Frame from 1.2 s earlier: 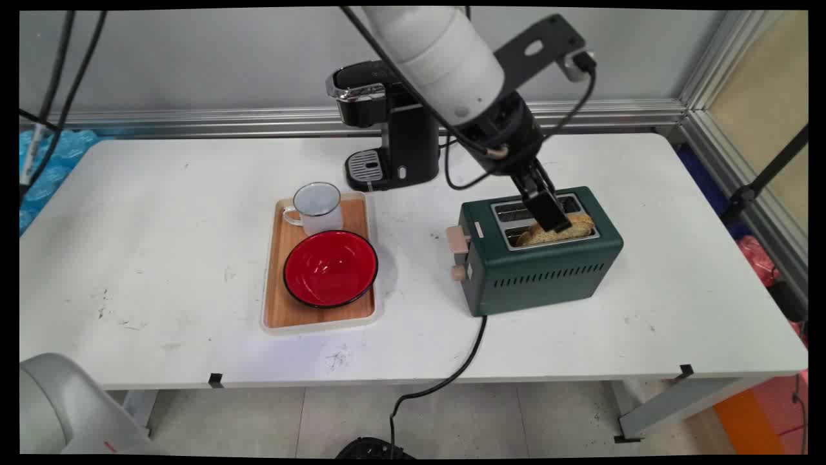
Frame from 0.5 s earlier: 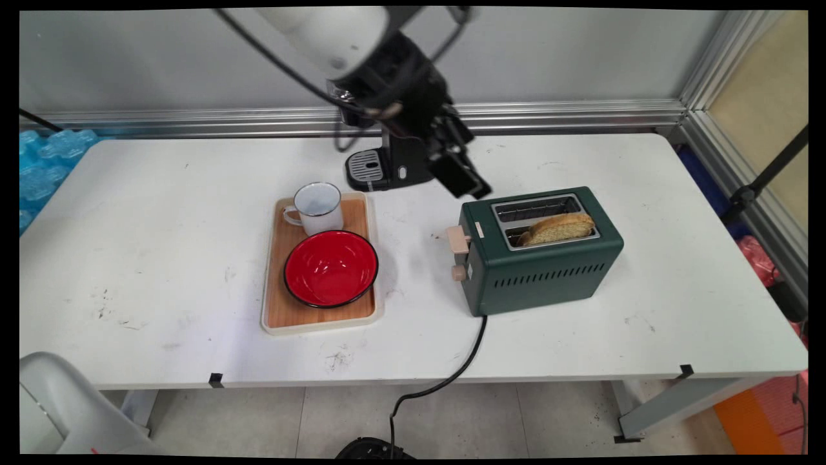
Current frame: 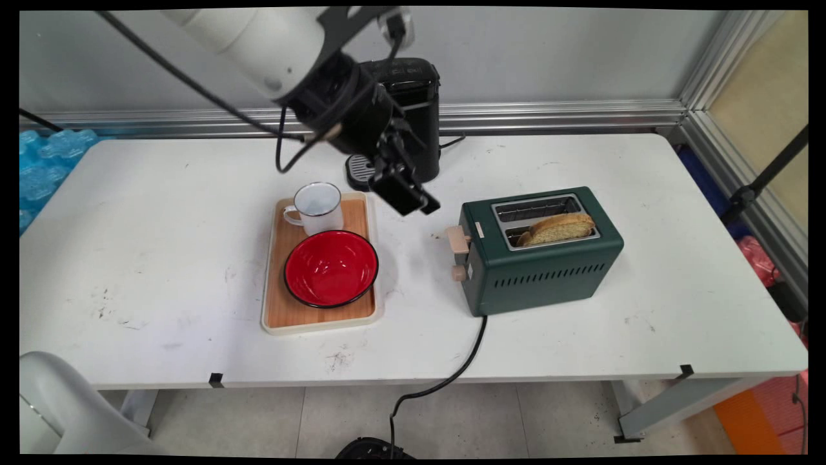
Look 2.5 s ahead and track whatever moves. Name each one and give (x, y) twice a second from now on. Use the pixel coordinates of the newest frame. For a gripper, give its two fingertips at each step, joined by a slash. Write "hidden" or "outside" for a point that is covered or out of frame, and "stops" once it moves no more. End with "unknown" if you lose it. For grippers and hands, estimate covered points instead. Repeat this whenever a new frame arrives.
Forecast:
beige toaster lever: (457, 240) (457, 240) (457, 240) (457, 240) (457, 248) (456, 258)
robot gripper: (432, 212)/(430, 207) (440, 222)/(438, 216) (448, 231)/(445, 226) (456, 230)/(454, 225) (457, 244)/(454, 238) (456, 255)/(453, 250)

